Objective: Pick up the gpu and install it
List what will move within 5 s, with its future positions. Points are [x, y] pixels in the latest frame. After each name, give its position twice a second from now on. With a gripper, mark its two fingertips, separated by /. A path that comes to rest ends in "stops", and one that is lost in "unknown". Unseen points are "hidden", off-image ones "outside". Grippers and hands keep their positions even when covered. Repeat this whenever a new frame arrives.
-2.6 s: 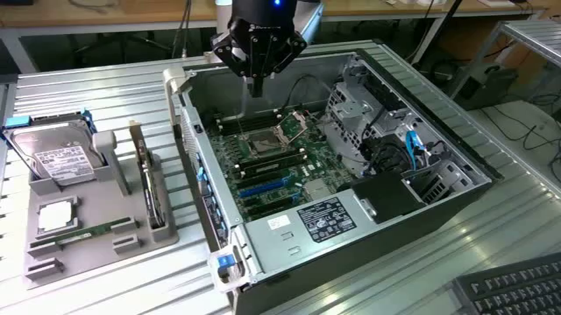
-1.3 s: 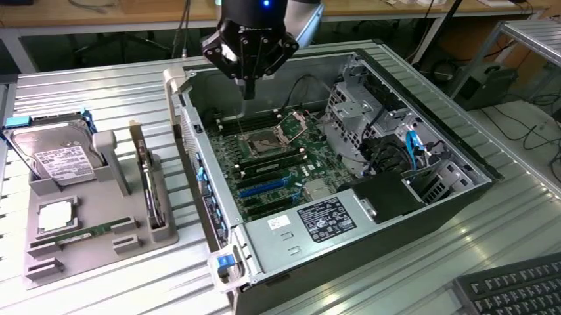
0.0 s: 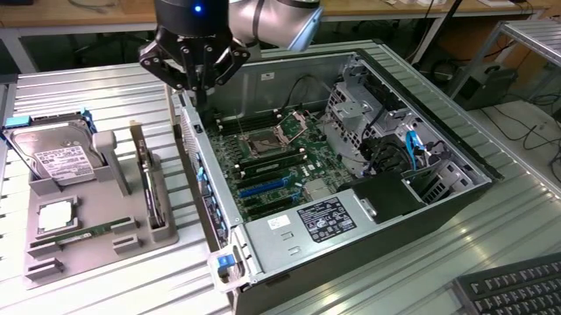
gripper: [205, 106]/[205, 106] [189, 112]/[188, 112] [173, 119]/[173, 119] [153, 129]/[152, 129] [139, 136]/[138, 136] [138, 138]/[137, 138] [138, 138]/[137, 138] [142, 137]/[133, 139] [149, 139]/[128, 143] [149, 145]/[128, 148] [149, 154]/[129, 158]

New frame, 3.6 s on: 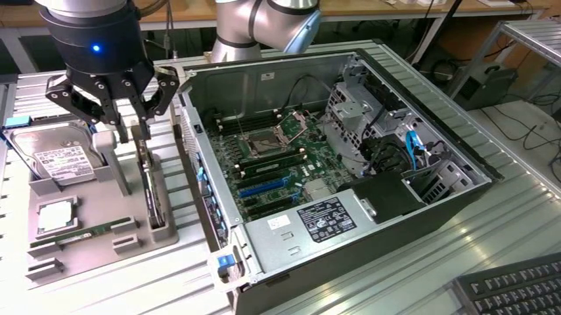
gripper: [145, 136]/[130, 139] [149, 140]/[128, 144] [149, 146]/[129, 149] [149, 155]/[129, 159] [151, 160]/[131, 164] [152, 165]/[133, 169] [153, 169]/[134, 173] [154, 173]/[135, 176] [155, 176]/[137, 180] [157, 180]/[139, 183] [158, 182]/[141, 186]

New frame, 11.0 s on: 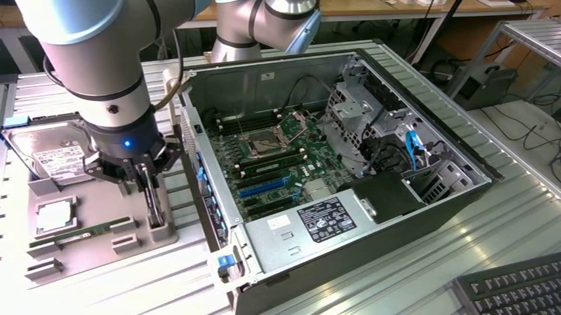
graphics card: [147, 179] [146, 174] [142, 165] [140, 157] [146, 146] [152, 136] [160, 126] [172, 118] [186, 112] [206, 111] [225, 109]
gripper: [154, 186]/[144, 189] [152, 179]/[141, 182] [149, 170]/[138, 173] [148, 159]/[136, 162] [150, 148]/[138, 151] [157, 137]/[144, 140] [164, 126]/[151, 129] [172, 114]/[159, 117] [189, 100]/[175, 102] [209, 92]/[195, 95] [232, 89]/[219, 92]

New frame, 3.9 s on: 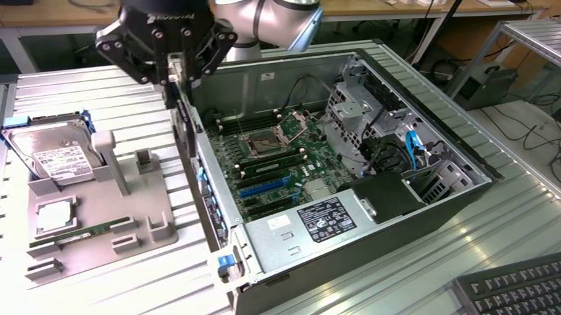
graphics card: [182, 112] [202, 111] [222, 110] [241, 109] [260, 108] [275, 110] [285, 111] [295, 112] stops
gripper: [183, 104]/[170, 106] [204, 93]/[191, 95] [229, 90]/[216, 92] [246, 91]/[234, 93] [261, 94]/[249, 96] [276, 96]/[266, 98] [291, 99]/[281, 101] [299, 101]/[289, 103] stops

